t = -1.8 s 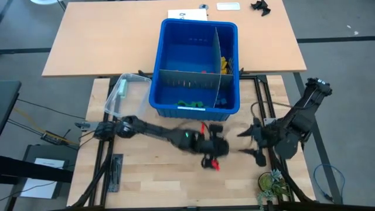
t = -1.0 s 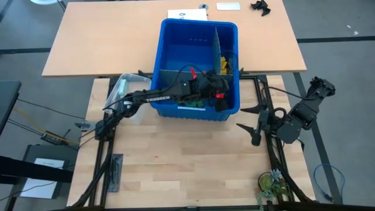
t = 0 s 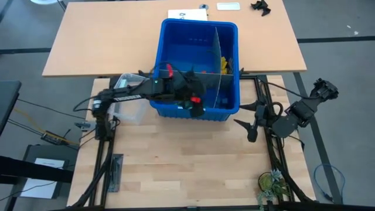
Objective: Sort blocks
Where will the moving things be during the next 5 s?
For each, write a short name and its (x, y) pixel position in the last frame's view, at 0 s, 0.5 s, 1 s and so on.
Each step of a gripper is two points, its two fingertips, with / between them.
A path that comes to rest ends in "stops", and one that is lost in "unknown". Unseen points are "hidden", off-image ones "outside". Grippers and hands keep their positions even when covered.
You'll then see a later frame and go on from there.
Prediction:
short gray divider: (196, 80) (196, 80) (196, 80) (196, 80) (196, 80) (196, 77) (198, 66) (211, 47) (242, 25) (253, 25) (252, 37)
yellow cylinder block: hidden hidden hidden hidden hidden hidden (190, 91) (191, 100) stops
red cylinder block: hidden hidden hidden hidden hidden hidden (204, 91) (203, 99) stops
robot's left gripper: (203, 90)/(206, 99) (196, 89)/(199, 97) (190, 85)/(193, 92) (183, 75)/(187, 83) (182, 74)/(185, 82) (179, 69)/(183, 77) stops
robot's right gripper: (235, 119)/(239, 106) (229, 112)/(234, 101) (215, 94)/(220, 82) (206, 73)/(210, 62) (205, 78)/(206, 69) (206, 72)/(206, 71) (207, 60)/(207, 60) (211, 38)/(211, 38) (243, 11)/(244, 11) (253, 22)/(253, 22) (254, 34)/(254, 34)

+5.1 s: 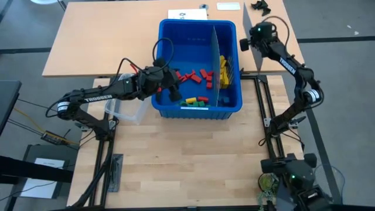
short gray divider: (252, 39) (254, 35) (249, 41) (247, 48) (248, 52) stops
long gray divider: (216, 65) (216, 65) (216, 65) (216, 65) (216, 65) (216, 65) (216, 65) (216, 65) (216, 63) (226, 47) (246, 31)
yellow cylinder block: (191, 100) (191, 100) (191, 100) (191, 100) (191, 100) (191, 100) (191, 100) (191, 100) (192, 101) (196, 101) (199, 102)
robot's right gripper: (254, 38)/(254, 38) (256, 38)/(256, 38) (253, 41)/(253, 41) (249, 42)/(254, 41) (245, 33)/(252, 31) (221, 50)/(227, 47) (217, 58)/(223, 56) (216, 62)/(219, 60) (218, 55)/(218, 55) (224, 35)/(224, 34) (248, 10)/(249, 9)

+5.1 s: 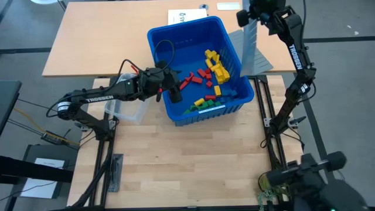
long gray divider: (250, 28) (250, 32) (249, 36) (247, 38) (245, 37) (246, 50) stops
robot's left gripper: (182, 72)/(185, 80) (182, 72)/(185, 80) (182, 71)/(185, 80) (182, 72)/(185, 80) (181, 71)/(185, 79) (181, 71)/(185, 79) (182, 74)/(186, 82) (188, 89)/(189, 97) (188, 112)/(189, 119) (187, 115)/(188, 120) (185, 111)/(186, 115)
robot's right gripper: (252, 5)/(252, 5) (259, 2)/(259, 2) (248, 26)/(249, 25) (246, 25)/(246, 24) (244, 26)/(244, 26) (239, 31)/(242, 29) (238, 25)/(247, 19) (231, 70)/(232, 61) (234, 108)/(233, 99) (232, 111)/(231, 103) (231, 106)/(231, 103)

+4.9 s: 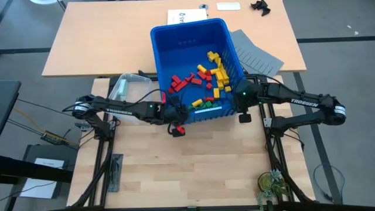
blue plastic bin: (199, 72) (201, 77) (204, 80) (206, 82) (208, 84) (211, 87) (212, 90) stops
yellow cylinder block: (197, 103) (191, 95) (188, 83) (187, 70) (188, 70) (191, 73) (193, 73) (193, 70) (195, 66) stops
red cylinder block: (209, 99) (210, 95) (211, 85) (212, 72) (213, 73) (217, 75) (219, 76) (219, 76) (220, 72) (220, 73) hidden
small blue block: (223, 95) hidden hidden (221, 82) stops
blue rectangular block: (221, 103) hidden hidden (209, 87) (207, 85) stops
robot's left gripper: (186, 113)/(186, 117) (185, 105)/(185, 109) (183, 96)/(184, 100) (184, 94)/(184, 98) (185, 98)/(185, 102) (186, 95)/(187, 100) (186, 102)/(186, 107) (188, 120)/(188, 124) (190, 131)/(190, 138) (192, 126)/(191, 137) (159, 92)/(163, 101)
robot's right gripper: (231, 107)/(231, 104) (234, 100)/(233, 96) (236, 94)/(236, 91) (237, 94)/(237, 90) (239, 98)/(239, 94) (242, 100)/(242, 96) (244, 108)/(243, 104) (241, 126)/(241, 122) (236, 137)/(236, 132) (237, 139)/(234, 125) (222, 102)/(225, 90)

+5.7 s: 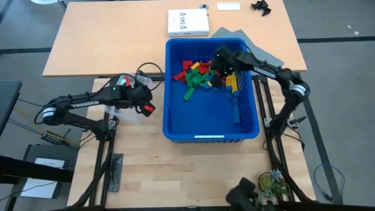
clear plastic container: (128, 98) (128, 98) (128, 98) (130, 99) (134, 101) stops
small blue block: (218, 81) hidden hidden hidden hidden hidden (180, 79) (178, 81) (170, 79) (164, 78) hidden
robot's left gripper: (141, 96)/(147, 101) (142, 96)/(148, 101) (136, 94)/(143, 99) (132, 110)/(139, 114) (155, 105)/(161, 109) (158, 84)/(163, 91) (172, 81)/(177, 89) (179, 78)/(183, 85) (176, 76)/(180, 80) (156, 75)/(160, 79) (143, 88)/(147, 91)
robot's right gripper: (214, 79)/(219, 72) (216, 85)/(220, 80) (217, 83)/(219, 80) (216, 84)/(218, 81) (214, 77)/(216, 74) (186, 80)/(187, 76) (181, 81)/(182, 77) (180, 84)/(182, 80) (181, 84)/(183, 78) (201, 71)/(204, 64) (201, 80)/(205, 74)

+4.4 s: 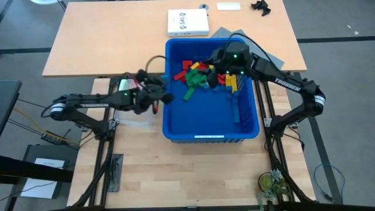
blue rectangular block: (206, 86) hidden hidden hidden hidden hidden hidden (188, 77) (185, 81) (175, 78) (154, 79)
robot's left gripper: (161, 74)/(165, 77) (144, 86)/(148, 89) (141, 87)/(150, 93) (141, 87)/(150, 92) (141, 87)/(150, 92) (142, 87)/(151, 92) (163, 75)/(171, 84) (184, 75)/(190, 87) (187, 75)/(193, 86) (181, 72)/(185, 77) (149, 73)/(155, 77)
robot's right gripper: (198, 70)/(202, 63) (201, 78)/(205, 71) (204, 87)/(209, 81) (203, 92)/(206, 87) (199, 92)/(203, 88) (200, 95)/(202, 92) (192, 81)/(193, 78) (188, 82)/(187, 78) (187, 87)/(185, 83) (190, 83)/(188, 78) (196, 77)/(195, 71)

